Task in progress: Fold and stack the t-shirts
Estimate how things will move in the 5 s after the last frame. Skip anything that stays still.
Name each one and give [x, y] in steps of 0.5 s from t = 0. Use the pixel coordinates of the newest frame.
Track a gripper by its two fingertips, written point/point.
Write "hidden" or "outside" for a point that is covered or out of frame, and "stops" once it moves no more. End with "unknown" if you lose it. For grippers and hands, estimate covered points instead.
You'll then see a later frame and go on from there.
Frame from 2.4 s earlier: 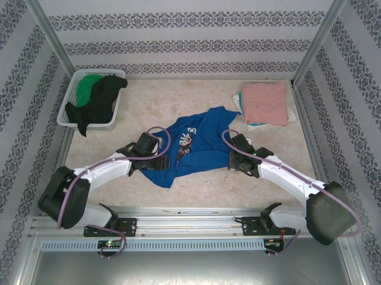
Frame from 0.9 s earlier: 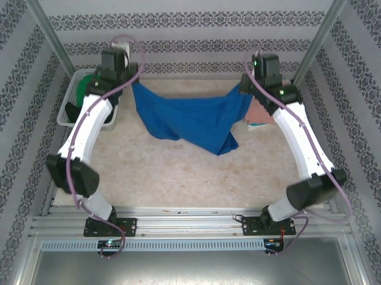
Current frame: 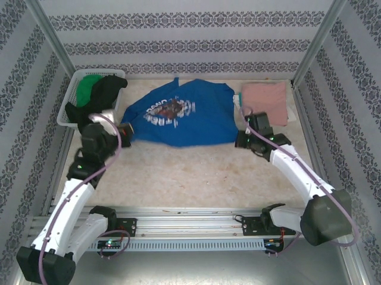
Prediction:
blue panda-print t-shirt: [182, 115] [182, 132] [179, 137] stops
robot's left gripper: [129, 124]/[129, 124] [149, 164]/[155, 164] [157, 141]/[166, 141] [157, 125]/[163, 123] [151, 142]/[158, 141] [156, 168]/[160, 168] [149, 173]/[157, 174] [155, 168]/[160, 169] [169, 175]/[171, 176] [171, 175]/[181, 177] [135, 162]/[147, 158]
robot's right gripper: [240, 138]/[240, 138] [246, 157]/[251, 158] [219, 146]/[227, 146] [223, 161]/[232, 161] [215, 152]/[223, 153] [222, 160]/[231, 161] [226, 162]/[235, 163] [230, 161]/[239, 162] [231, 159]/[240, 161] [229, 159]/[238, 160] [224, 155]/[233, 157]

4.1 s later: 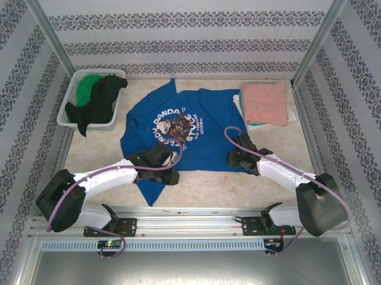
blue panda-print t-shirt: [180, 137] [180, 137] [179, 137] [179, 137] [179, 137] [179, 137] [181, 136] [183, 134] [185, 132] [186, 132] [184, 135]
robot's left gripper: [172, 179]/[177, 180] [165, 171]/[177, 172] [134, 159]/[145, 155] [123, 161]/[131, 156] [138, 161]/[147, 158] [143, 193]/[153, 193] [145, 197]/[149, 197] [145, 186]/[145, 186] [132, 168]/[132, 168] [119, 154]/[120, 154] [130, 137]/[130, 137]
robot's right gripper: [231, 159]/[240, 161] [228, 157]/[237, 158] [224, 154]/[233, 157] [226, 154]/[237, 158] [235, 152]/[248, 158] [250, 160]/[263, 170] [248, 166]/[258, 173] [246, 164]/[247, 164] [252, 161]/[253, 161] [256, 162]/[256, 162] [243, 142]/[243, 142]

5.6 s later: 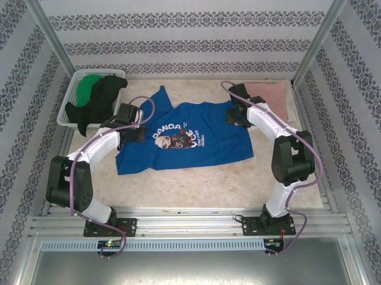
pink-topped stack of folded shirts: [264, 105] [266, 104] [268, 103] [271, 103] stops
robot's left gripper: [140, 135]/[140, 135] [142, 136]/[142, 136] [142, 137]/[142, 137] [144, 134]/[144, 134] [142, 130]/[142, 130] [140, 132]/[140, 132] [131, 135]/[131, 135] [132, 149]/[132, 149] [141, 135]/[141, 135] [143, 125]/[143, 125] [142, 120]/[145, 120]
robot's right gripper: [231, 121]/[242, 123] [233, 109]/[238, 110] [240, 108]/[244, 108] [248, 107]/[253, 108] [234, 128]/[243, 129] [238, 135]/[242, 136] [244, 139]/[245, 139] [259, 155]/[260, 156] [252, 134]/[252, 134] [250, 133]/[250, 133] [246, 130]/[251, 130]

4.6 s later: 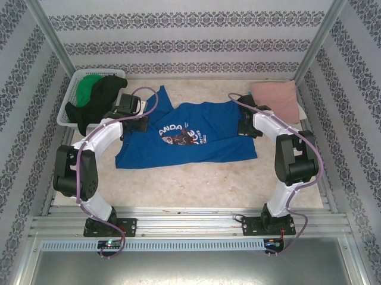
blue panda-print t-shirt: [186, 133] [186, 133] [186, 132] [186, 132] [185, 137] [190, 142] [192, 143] stops
robot's left gripper: [143, 124]/[143, 124] [141, 119]/[146, 119] [124, 145]/[140, 144] [123, 150]/[134, 149] [127, 152]/[127, 151] [121, 152]/[128, 151] [135, 132]/[144, 131] [147, 125]/[155, 124] [139, 134]/[146, 133] [152, 108]/[160, 107] [159, 112]/[163, 111]
robot's right gripper: [250, 133]/[250, 133] [245, 130]/[253, 131] [239, 151]/[254, 153] [245, 155]/[254, 157] [253, 166]/[254, 166] [259, 169]/[261, 170] [241, 153]/[251, 155] [245, 158]/[255, 162] [250, 162]/[260, 167] [243, 129]/[254, 134] [236, 117]/[246, 119]

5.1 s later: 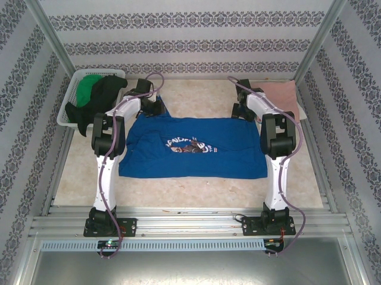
blue panda-print t-shirt: [192, 146] [192, 146] [192, 146] [192, 146] [192, 146] [192, 146] [191, 145] [192, 148] [194, 151] stops
robot's left gripper: [161, 113]/[163, 112] [163, 109]/[163, 109] [153, 99]/[160, 97] [155, 96]/[163, 94] [154, 97]/[159, 95] [156, 97]/[156, 97] [149, 89]/[149, 89] [138, 122]/[138, 122] [138, 107]/[138, 107] [137, 139]/[137, 139] [138, 134]/[138, 134]
robot's right gripper: [237, 118]/[246, 120] [241, 120]/[241, 120] [241, 123]/[242, 123] [240, 126]/[241, 126] [239, 126]/[240, 126] [239, 126]/[239, 126] [243, 123]/[243, 123] [250, 135]/[250, 135] [250, 126]/[250, 126] [251, 139]/[253, 140] [251, 140]/[259, 143]

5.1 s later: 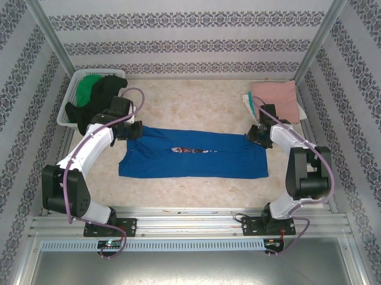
robot's left gripper: [138, 134]/[138, 134] [139, 132]/[139, 132] [141, 125]/[141, 125] [138, 112]/[139, 112] [136, 126]/[136, 126] [144, 100]/[144, 100] [144, 123]/[144, 123] [142, 124]/[142, 124] [143, 127]/[143, 127] [142, 119]/[142, 119] [143, 117]/[143, 117]
robot's right gripper: [250, 138]/[258, 142] [243, 134]/[252, 136] [249, 129]/[249, 129] [257, 122]/[258, 122] [259, 140]/[259, 140] [256, 107]/[256, 107] [258, 134]/[258, 134] [259, 140]/[264, 142] [219, 133]/[231, 134] [154, 145]/[165, 137] [151, 141]/[163, 131]

